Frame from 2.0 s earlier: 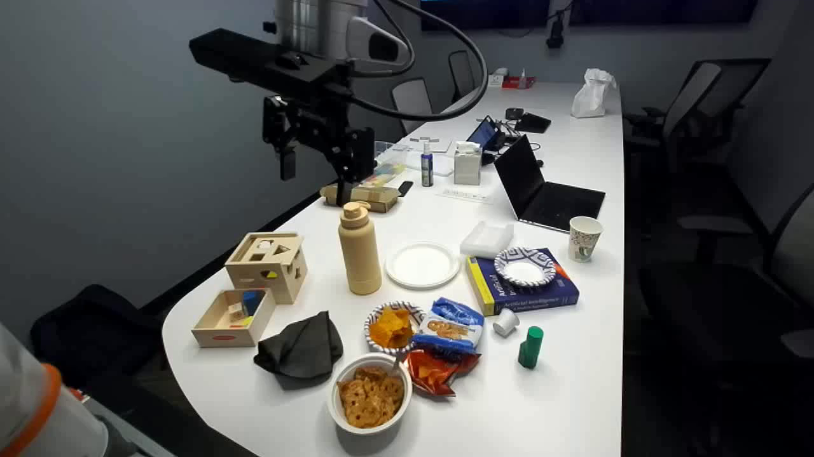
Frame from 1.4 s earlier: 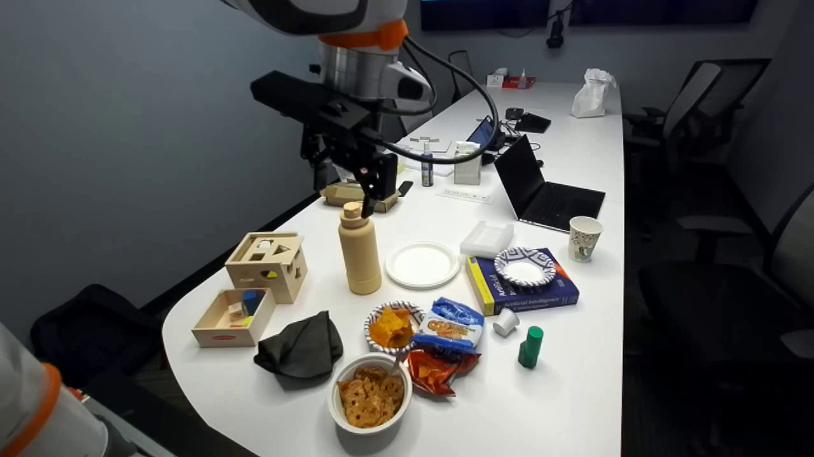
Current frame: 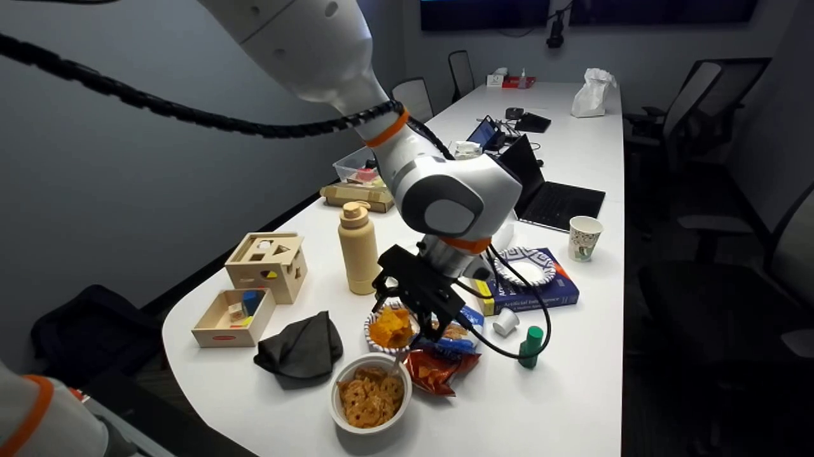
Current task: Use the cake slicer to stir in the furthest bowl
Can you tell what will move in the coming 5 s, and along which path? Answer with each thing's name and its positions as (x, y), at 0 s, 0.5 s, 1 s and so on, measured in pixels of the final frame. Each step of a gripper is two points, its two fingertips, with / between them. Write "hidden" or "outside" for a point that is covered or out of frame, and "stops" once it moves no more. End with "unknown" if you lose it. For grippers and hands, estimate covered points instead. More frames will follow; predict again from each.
cake slicer: (397, 363) (397, 363) (397, 363) (395, 365) (390, 366) (390, 357) (382, 342) (374, 327) (368, 313) stops
gripper: (411, 346)/(377, 314) (409, 368)/(377, 334) (404, 381)/(374, 345) (397, 376)/(372, 342) (388, 371)/(380, 358) (384, 364)/(383, 362) (382, 353)/(381, 351) (363, 338)/(362, 337) (358, 326)/(357, 324) (373, 320)/(372, 318) (368, 318)/(367, 317)

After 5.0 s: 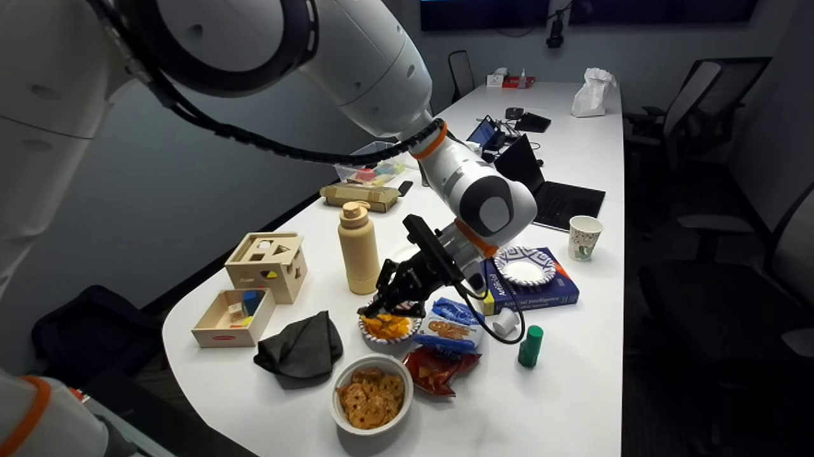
cake slicer: (370, 310) (367, 307) (367, 306) (376, 305) (381, 309) (379, 311) (379, 305) (388, 304) (385, 309) (379, 312) (385, 308)
patterned paper bowl of orange chips: (389, 322) (388, 322) (390, 322) (398, 323) (404, 330) (400, 331) (396, 324) (401, 324) (401, 324) (400, 321) (406, 315)
orange triangular chip: (378, 325) (374, 323) (364, 327) (356, 333) stops
gripper: (368, 318)/(367, 317) (358, 307)/(357, 306) (362, 306)/(361, 305) (370, 302)/(369, 301) (377, 305)/(376, 304) (366, 305)/(365, 304) (369, 298)/(368, 297) (380, 298)/(379, 297) (377, 300)/(375, 299) (368, 301)/(366, 300) (376, 299)/(374, 298)

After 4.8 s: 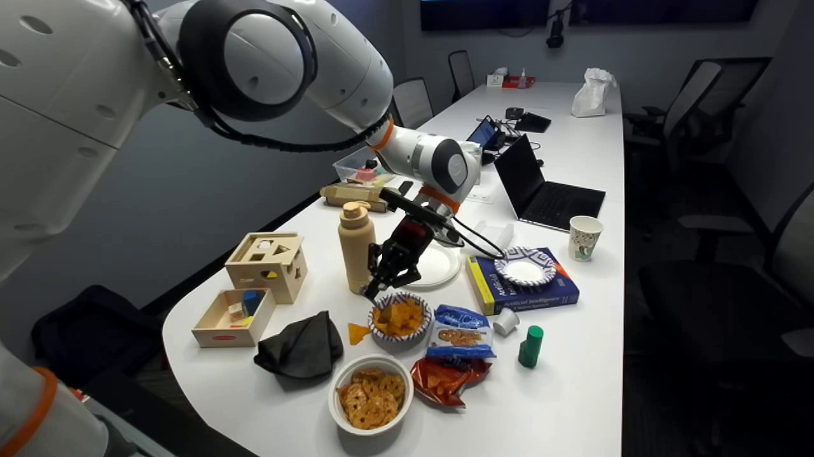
patterned paper bowl of orange chips: (399, 317) (416, 313) (409, 319) (400, 327) (394, 333) (398, 336) (401, 339) (401, 339) (397, 338) (391, 332) (383, 320)
gripper: (370, 299)/(369, 298) (385, 299)/(384, 298) (381, 303)/(379, 303) (367, 301)/(365, 300) (381, 300)/(380, 299) (392, 304)/(390, 303) (390, 302)/(388, 301) (386, 304)/(384, 303) (384, 306)/(382, 305) (377, 302)/(376, 301) (380, 297)/(378, 296)

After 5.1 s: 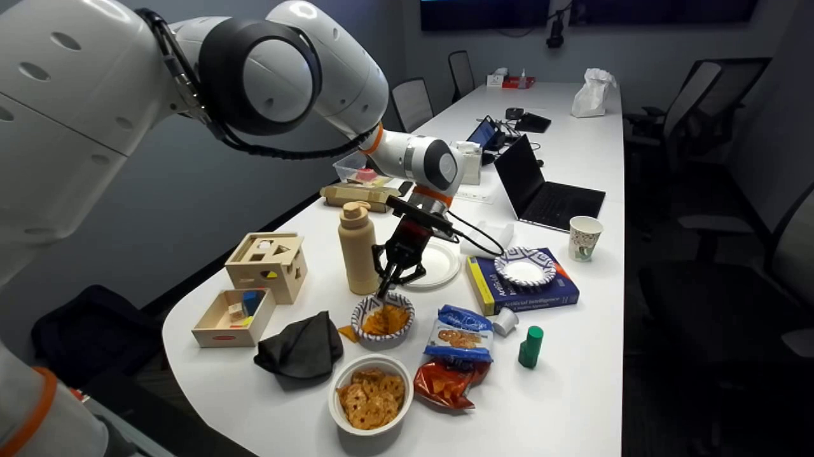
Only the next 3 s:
cake slicer: (379, 301) (385, 310) (389, 317) (390, 323) (386, 333) (375, 349) (375, 359)
patterned paper bowl of orange chips: (383, 319) (382, 318) (386, 318) (396, 318) (402, 322) stops
gripper: (382, 299)/(380, 298) (389, 315)/(388, 314) (389, 319)/(387, 318) (389, 327)/(388, 325) (383, 343)/(382, 342) (374, 355)/(373, 354) (373, 368)/(368, 361)

